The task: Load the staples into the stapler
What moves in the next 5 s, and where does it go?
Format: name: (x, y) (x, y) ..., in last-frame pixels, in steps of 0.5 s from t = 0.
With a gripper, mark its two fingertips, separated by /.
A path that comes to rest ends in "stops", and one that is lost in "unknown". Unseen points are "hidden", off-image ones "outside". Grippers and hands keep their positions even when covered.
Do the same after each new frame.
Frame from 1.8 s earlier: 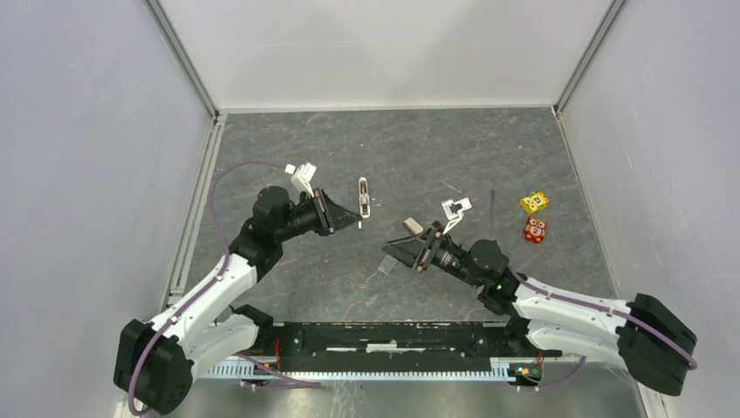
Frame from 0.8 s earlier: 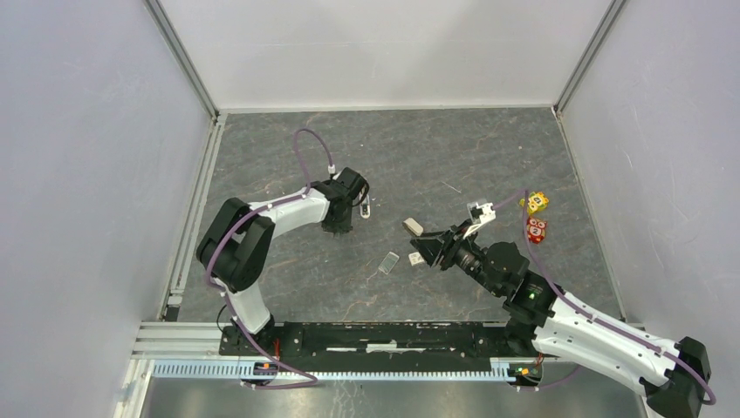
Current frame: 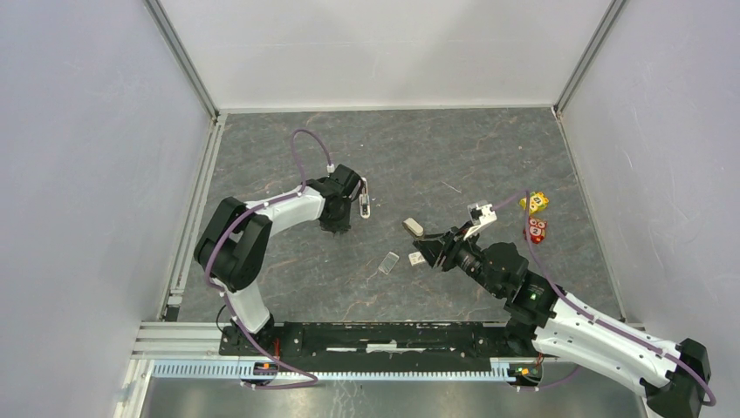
robot's left gripper: (336, 230)/(342, 231) (333, 234)/(338, 234) (336, 235)/(338, 235) (360, 203)/(363, 203) stops

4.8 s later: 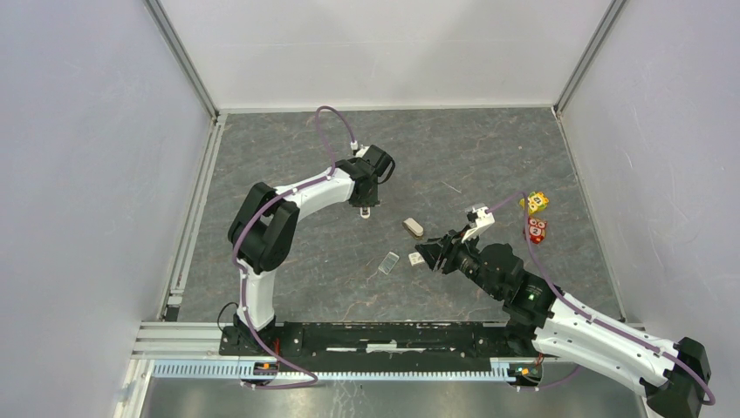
robot's left gripper: (364, 204)/(366, 204) (364, 204)/(366, 204) (364, 204)/(366, 204) (363, 204)/(365, 204) (362, 204)/(366, 204) (362, 204)/(368, 205) (341, 193)/(355, 192) (354, 203)/(371, 203) (358, 204)/(365, 204) (355, 213)/(365, 215) (352, 214)/(364, 216)
robot's right gripper: (416, 245)/(427, 241) (416, 245)/(427, 241) (416, 246)/(427, 242) (416, 246)/(427, 242) (416, 246)/(427, 242) (416, 246)/(427, 242) (404, 238)/(422, 230) (395, 205)/(416, 197) (409, 206)/(430, 198) (408, 206)/(428, 199) (399, 189)/(413, 186)

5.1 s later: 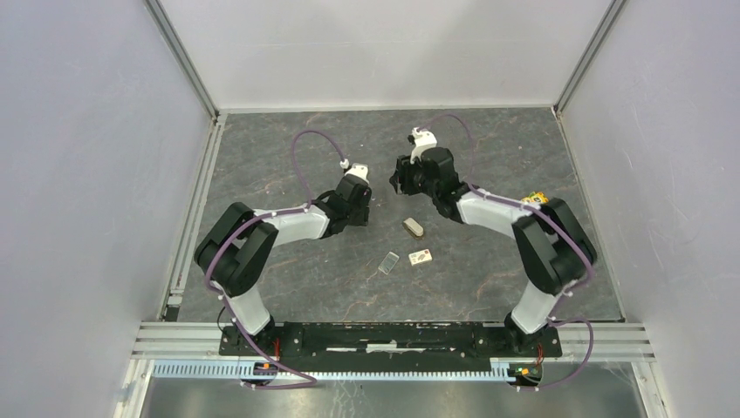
robot's right gripper: (392, 179)/(403, 176) (375, 175)/(384, 173) (367, 182)/(374, 180) (363, 189)/(369, 186) (365, 191)/(371, 188) (375, 183)/(382, 180) (380, 187)/(387, 184) (379, 186)/(386, 184) (375, 196)/(381, 193) stops

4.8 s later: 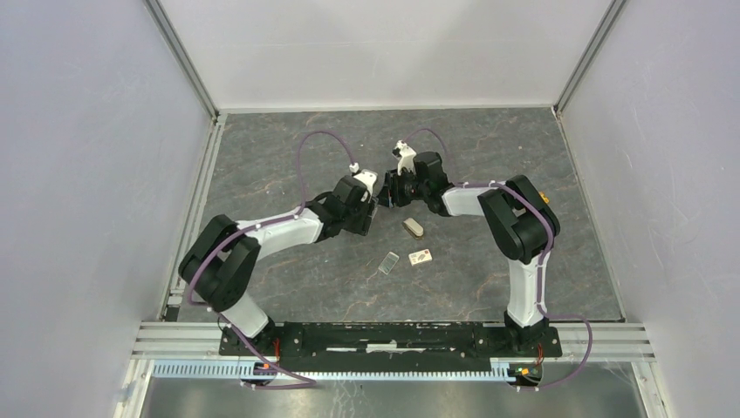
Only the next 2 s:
robot's left gripper: (354, 218)/(369, 224) (345, 197)/(357, 198) (358, 208)/(364, 207) (362, 217)/(364, 216) (353, 197)/(362, 196)

